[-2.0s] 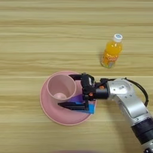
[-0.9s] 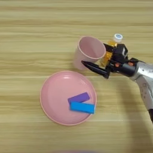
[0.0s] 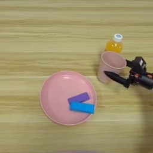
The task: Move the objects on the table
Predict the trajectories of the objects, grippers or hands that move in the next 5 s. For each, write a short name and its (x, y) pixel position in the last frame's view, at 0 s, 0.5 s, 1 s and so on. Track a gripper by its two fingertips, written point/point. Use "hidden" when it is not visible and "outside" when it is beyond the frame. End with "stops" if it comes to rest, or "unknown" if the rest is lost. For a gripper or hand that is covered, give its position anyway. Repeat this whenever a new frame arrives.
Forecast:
pink cup: (111, 66) (117, 68) (116, 71) stops
black robot gripper: (104, 71)/(115, 57) (109, 74)/(120, 59) (108, 76)/(118, 59) (108, 74)/(118, 56) (108, 72)/(117, 54) (108, 70)/(116, 51) (103, 73)/(111, 50) (92, 82)/(98, 55) (85, 95)/(88, 67) (83, 106)/(85, 78) (83, 114)/(83, 86)

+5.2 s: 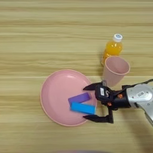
blue block: (83, 108) (84, 109) (82, 106) (79, 103) (82, 84) (93, 65) (105, 69) (118, 73) (124, 80) (121, 88) (119, 91)
purple block: (79, 99) (80, 101) (79, 103) (79, 105) stops
pink plate: (69, 98) (69, 98) (68, 101) (67, 104) stops
black robot gripper: (83, 117)/(83, 90) (82, 115)/(82, 95) (81, 111)/(82, 97) (81, 108)/(82, 98) (83, 90)/(85, 81) (94, 72)/(96, 63) (106, 76)/(109, 67) (118, 80)/(121, 71) (125, 87)/(128, 78) (122, 94)/(125, 85) (120, 98)/(122, 89)

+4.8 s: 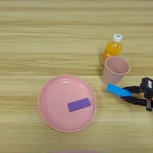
blue block: (119, 91) (118, 93) (116, 97) (115, 98) stops
black robot gripper: (120, 97)/(122, 89) (119, 99)/(121, 91) (117, 103)/(119, 94) (116, 104)/(118, 93) (115, 107)/(118, 88) (113, 107)/(116, 85) (111, 109)/(113, 85) (101, 110)/(103, 85) (90, 111)/(91, 84) (79, 113)/(79, 84) (76, 117)/(76, 90)

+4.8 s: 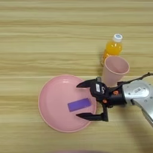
purple block: (79, 105) (80, 106) (80, 106) (78, 106) (75, 105) (84, 69) (112, 35) (141, 29) (137, 42) (134, 56) (131, 66)
black robot gripper: (76, 115)/(76, 87) (75, 119)/(76, 94) (76, 115)/(76, 97) (75, 111)/(76, 101) (74, 110)/(74, 100) (81, 74)/(84, 65) (108, 40)/(113, 32) (136, 32)/(143, 27) (133, 46)/(139, 41) (130, 59)/(136, 55) (128, 71)/(134, 67)

